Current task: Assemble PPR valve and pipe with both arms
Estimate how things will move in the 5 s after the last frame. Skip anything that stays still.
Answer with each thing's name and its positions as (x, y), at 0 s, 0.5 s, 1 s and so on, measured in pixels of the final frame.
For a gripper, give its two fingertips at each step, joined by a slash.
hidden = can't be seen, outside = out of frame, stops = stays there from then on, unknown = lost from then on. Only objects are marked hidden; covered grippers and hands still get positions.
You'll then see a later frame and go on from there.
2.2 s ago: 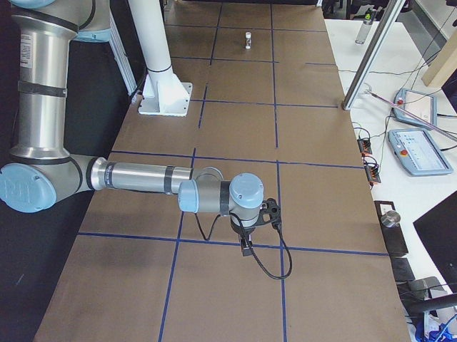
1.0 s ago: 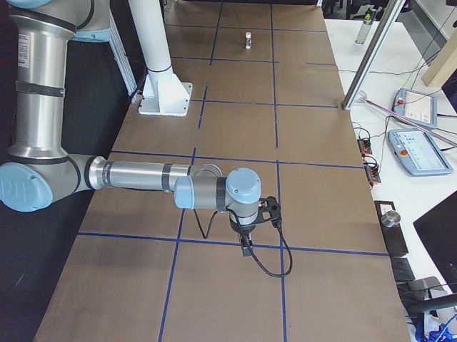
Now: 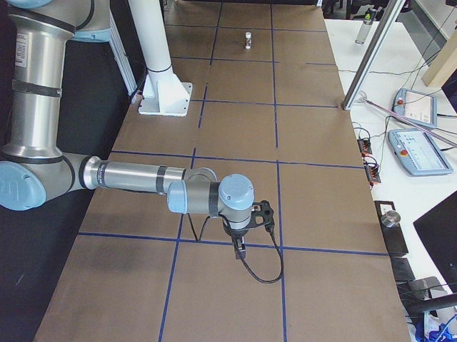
robot's left gripper: outside/(244, 1) (250, 1)/(244, 7) (249, 12)/(245, 17) (249, 26)/(246, 31) (248, 32)/(245, 37) (248, 34)/(245, 40) (249, 35)/(246, 40) (249, 36)/(246, 40) (248, 37)/(247, 39) (249, 36)/(248, 38) (254, 42)/(253, 45)
robot's right gripper: (235, 227)/(239, 252) (229, 227)/(235, 251) (229, 224)/(237, 248) (233, 217)/(242, 239) stops

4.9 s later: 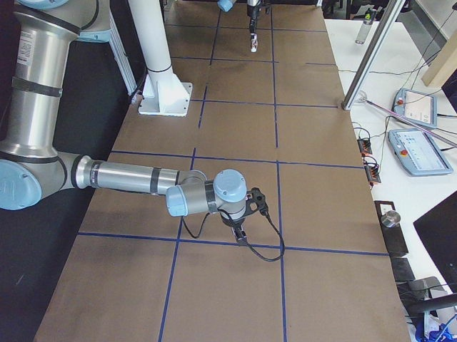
white PPR valve: (253, 43) (247, 60) (245, 78) (246, 95) stops
robot's left gripper: (254, 39)/(253, 41) (245, 59)/(245, 62) (243, 81)/(243, 84) (245, 89)/(245, 93) (244, 88)/(245, 92) (244, 88)/(244, 92) (243, 89)/(243, 93) (242, 89)/(243, 93) (242, 89)/(243, 93) (242, 86)/(243, 94) (241, 81)/(242, 90)

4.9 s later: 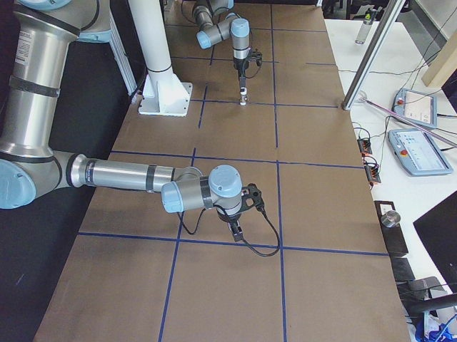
small metal pipe fitting: hidden hidden hidden (234, 193) (234, 193) (235, 191) (236, 189) (238, 175) (246, 132) (249, 106) (251, 86)
robot's left gripper: (242, 82)/(242, 92) (238, 73)/(238, 81) (235, 65)/(235, 73) (234, 63)/(234, 70) (234, 62)/(234, 70) (234, 62)/(234, 70) (234, 62)/(234, 70) (234, 62)/(234, 69) (233, 58)/(233, 65) stops
robot's right gripper: (228, 212)/(236, 235) (230, 191)/(235, 212) (236, 172)/(238, 190) (237, 173)/(239, 190) (235, 178)/(237, 195) (234, 183)/(235, 197) (234, 188)/(235, 194) (238, 173)/(239, 178) (246, 122)/(245, 126) (253, 90)/(251, 94) (252, 81)/(250, 85)

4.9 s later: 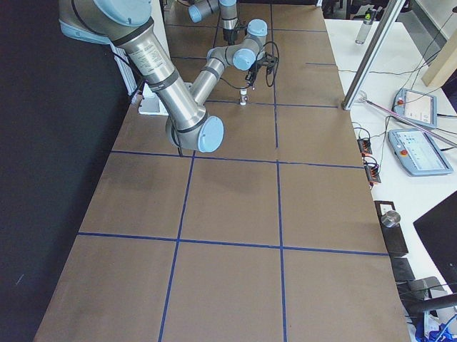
robot's left gripper: (233, 58)/(232, 65) (232, 58)/(232, 66) (232, 58)/(232, 66) (232, 58)/(232, 66) (232, 58)/(232, 66) (232, 58)/(232, 66) (232, 58)/(232, 65) (232, 58)/(232, 65) (234, 54)/(234, 62) (239, 41)/(237, 49) (246, 21)/(243, 29)
robot's right gripper: (253, 81)/(251, 85) (248, 80)/(246, 83) (245, 80)/(243, 84) (244, 81)/(242, 84) (244, 81)/(241, 85) (243, 82)/(241, 86) (244, 80)/(240, 87) (245, 76)/(239, 87) (247, 82)/(240, 96) (248, 109)/(244, 125) (249, 148)/(249, 167)

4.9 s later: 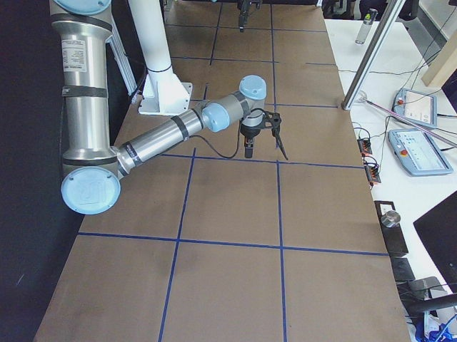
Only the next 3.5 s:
robot's left gripper: (245, 26)/(242, 33) (251, 7)/(247, 13) outside outside stops
robot's right gripper: (249, 139)/(248, 157) (247, 192)/(251, 214) (241, 232)/(246, 258) (237, 236)/(241, 263) (238, 221)/(243, 246) (239, 215)/(245, 240) (241, 217)/(247, 242) (246, 215)/(252, 239)

